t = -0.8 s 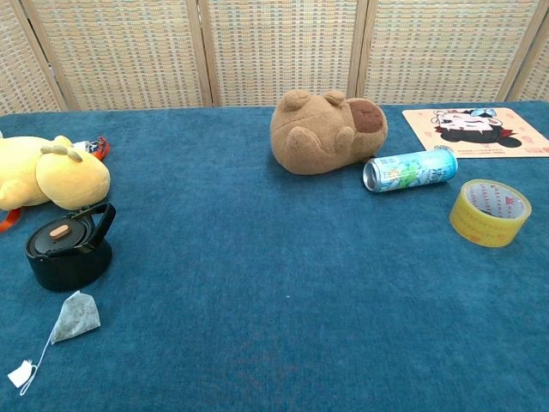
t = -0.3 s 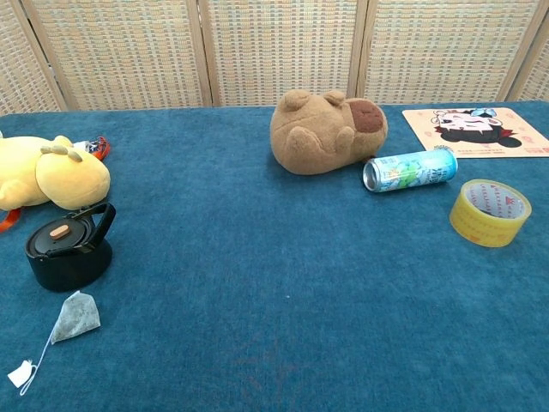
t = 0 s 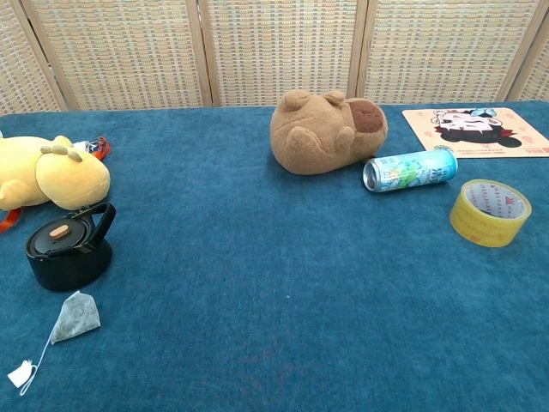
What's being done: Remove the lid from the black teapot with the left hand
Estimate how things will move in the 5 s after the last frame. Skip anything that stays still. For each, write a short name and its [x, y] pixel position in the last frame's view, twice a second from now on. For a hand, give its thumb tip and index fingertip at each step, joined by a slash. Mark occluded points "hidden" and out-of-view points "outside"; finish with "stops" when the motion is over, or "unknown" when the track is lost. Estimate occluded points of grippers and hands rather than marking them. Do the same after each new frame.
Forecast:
black teapot: [70, 252] [70, 252] [71, 252] [94, 252] [109, 253] stops
black teapot lid with wooden knob: [60, 235] [60, 235] [61, 236] [84, 239] [98, 240] [101, 240] [101, 240] [101, 240] [101, 240] [102, 238] [87, 223]
left robot hand: outside outside [18, 243]/[85, 161] [55, 265]/[122, 177] [75, 263]/[144, 165] [81, 244]/[127, 185] [77, 235]/[106, 211] [80, 236]/[107, 220] [90, 239]/[111, 229] [95, 239]/[110, 232] [81, 221]/[93, 214]

